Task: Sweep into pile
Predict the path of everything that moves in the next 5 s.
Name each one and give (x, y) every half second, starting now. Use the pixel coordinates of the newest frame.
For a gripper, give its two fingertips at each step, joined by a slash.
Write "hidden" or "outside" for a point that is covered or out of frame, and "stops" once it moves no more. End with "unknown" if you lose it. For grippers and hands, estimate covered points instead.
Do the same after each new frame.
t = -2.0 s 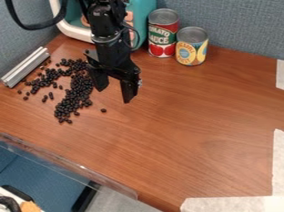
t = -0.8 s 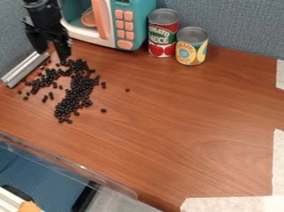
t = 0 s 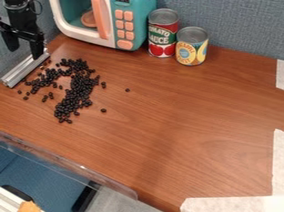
silver aluminum bar: (26, 67) (26, 67) (26, 67) (25, 67) (19, 62) (22, 67) (25, 71) (35, 77) (48, 83) (56, 84) (46, 66)
black beans: (69, 87) (69, 87) (69, 87) (69, 87) (69, 87) (69, 87) (70, 88) (72, 89) (75, 91) (78, 93) (79, 93)
black robot gripper: (13, 51)/(36, 59) (12, 58)/(35, 66) (13, 68)/(37, 76) (15, 69)/(30, 74) (11, 64)/(23, 68) (14, 68)/(26, 74) (17, 73)/(29, 80) (26, 78)/(38, 86) (39, 85)/(51, 92) (48, 86)/(59, 92) (37, 67)/(48, 73)

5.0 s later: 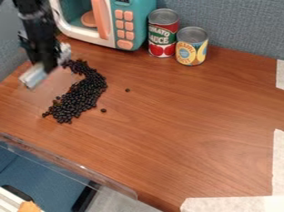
silver aluminum bar: (46, 66) (38, 57) (39, 58) (58, 62) (71, 66) (83, 70) (95, 74) (90, 62) (85, 50) (43, 69) (22, 93)
black beans: (79, 93) (79, 93) (79, 93) (80, 94) (82, 94) (84, 95) (87, 96) stops
black robot gripper: (37, 67)/(48, 73) (29, 58)/(39, 64) (30, 59)/(40, 65) (50, 63)/(60, 70) (64, 67)/(73, 74) (78, 70)/(84, 79) (91, 73)/(96, 83) (86, 62)/(91, 71) (80, 50)/(85, 59) (36, 69)/(45, 76) (14, 96)/(26, 101)

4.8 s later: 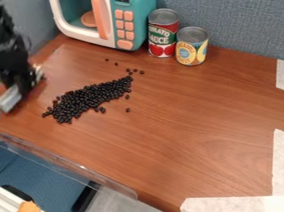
silver aluminum bar: (20, 89) (24, 100) (34, 113) (54, 112) (70, 104) (88, 94) (96, 90) (67, 76) (57, 72) (68, 73) (91, 77)
black beans: (89, 97) (89, 97) (89, 97) (93, 97) (98, 96) (111, 93) (116, 92) (116, 92) (116, 92) (118, 93) (121, 95)
black robot gripper: (12, 90)/(24, 96) (15, 105)/(29, 109) (24, 119)/(40, 120) (46, 121)/(63, 120) (63, 115)/(80, 111) (83, 105)/(99, 101) (90, 101)/(106, 98) (60, 85)/(75, 85) (49, 76)/(62, 79) (59, 75)/(71, 80) (84, 78)/(95, 86)

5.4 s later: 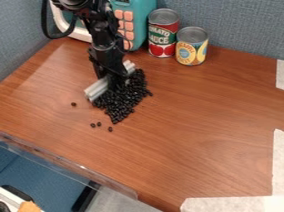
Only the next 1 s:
silver aluminum bar: (111, 81) (91, 72) (61, 65)
black robot gripper: (103, 81)/(114, 90) (83, 73)/(94, 80) (53, 67)/(64, 74)

